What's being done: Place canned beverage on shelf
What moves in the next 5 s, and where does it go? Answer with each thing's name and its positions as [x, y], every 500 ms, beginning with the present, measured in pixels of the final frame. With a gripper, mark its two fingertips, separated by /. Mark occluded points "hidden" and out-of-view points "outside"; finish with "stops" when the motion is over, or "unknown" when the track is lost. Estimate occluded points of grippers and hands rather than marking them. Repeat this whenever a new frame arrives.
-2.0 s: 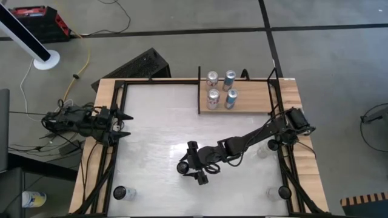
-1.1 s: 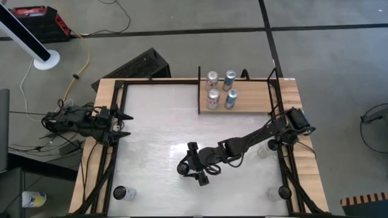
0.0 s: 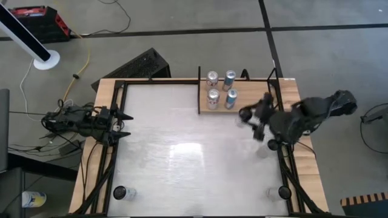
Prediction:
white can with black lid: [243, 118] [250, 94] [250, 84] [246, 80] stops
robot's right gripper: [241, 122]/[244, 109] [250, 90]/[257, 80] [248, 77]/[254, 69] [243, 74]/[249, 67] [243, 75]/[248, 68] [243, 76]/[249, 68] [246, 72]/[252, 64] [242, 93]/[245, 83] [258, 139]/[266, 132] [266, 151]/[276, 143] [267, 150]/[276, 141]

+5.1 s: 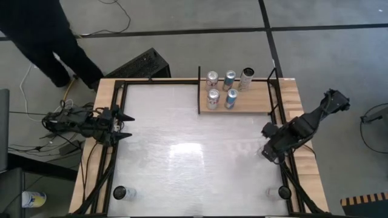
white can with black lid: [267, 149] [267, 149] [267, 149] [267, 149] [267, 149] [266, 149] [256, 138] [258, 125] [260, 112] [258, 105] [254, 99]
robot's right gripper: [268, 150]/[276, 140] [269, 150]/[277, 140] [272, 151]/[278, 140] [271, 150]/[278, 140] [270, 150]/[277, 139] [270, 150]/[275, 140] [261, 140]/[265, 129] [259, 121]/[263, 111] [263, 112]/[266, 102] [263, 107]/[265, 96] [258, 101]/[260, 91]

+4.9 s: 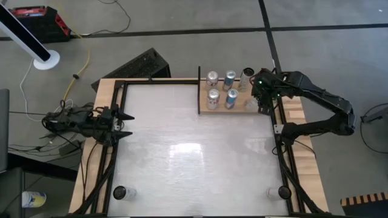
white can with black lid: [255, 101] [249, 93] [248, 94] stops
robot's right gripper: [258, 103]/[260, 92] [252, 96]/[253, 86] [252, 95]/[252, 86] [250, 97]/[250, 87] [250, 97]/[250, 87] [251, 96]/[251, 85] [250, 96]/[251, 85] [250, 96]/[251, 84] [254, 97]/[255, 85] [256, 100]/[259, 88] [241, 128]/[245, 116]

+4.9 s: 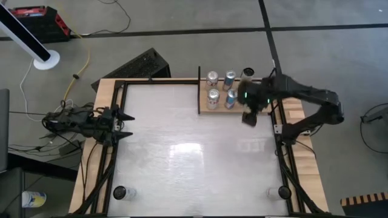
robot's right gripper: [245, 117]/[249, 106] [259, 180]/[267, 167] [281, 189]/[293, 181] [282, 196]/[295, 188] [278, 197]/[292, 190] [283, 200]/[296, 191] [281, 199]/[294, 191] stops

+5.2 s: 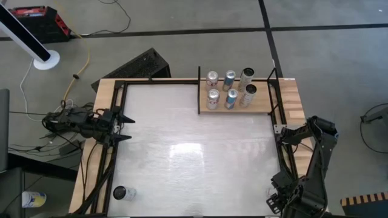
white and pink can with black lid: [278, 193] [278, 193] [271, 187] [255, 167] [256, 136] [260, 108] [269, 96] [272, 93] [269, 90] [266, 88] [263, 86]
robot's right gripper: [279, 197]/[292, 188] [277, 195]/[289, 187] [272, 189]/[281, 180] [255, 170]/[263, 160] [251, 135]/[257, 126] [265, 110]/[272, 101] [270, 99]/[277, 90] [273, 95]/[279, 86] [271, 90]/[278, 81] [267, 91]/[274, 83] [263, 87]/[269, 79]

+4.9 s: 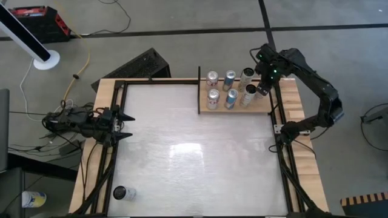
white and pink can with black lid: [264, 87] [263, 82] [262, 80] stops
robot's left gripper: [136, 120]/[133, 134] [136, 120]/[133, 134] [136, 120]/[133, 134] [136, 120]/[133, 134] [136, 120]/[133, 134] [136, 120]/[133, 134] [136, 120]/[133, 134] [136, 120]/[133, 134] [136, 120]/[133, 134] [134, 138]/[121, 152] [143, 166]/[134, 182]
robot's right gripper: [263, 88]/[270, 80] [262, 82]/[268, 74] [262, 80]/[268, 71] [262, 80]/[268, 72] [262, 80]/[268, 72] [262, 80]/[269, 70] [262, 78]/[269, 68] [257, 71]/[265, 60] [232, 108]/[234, 94] [220, 151]/[221, 135] [214, 171]/[214, 155]

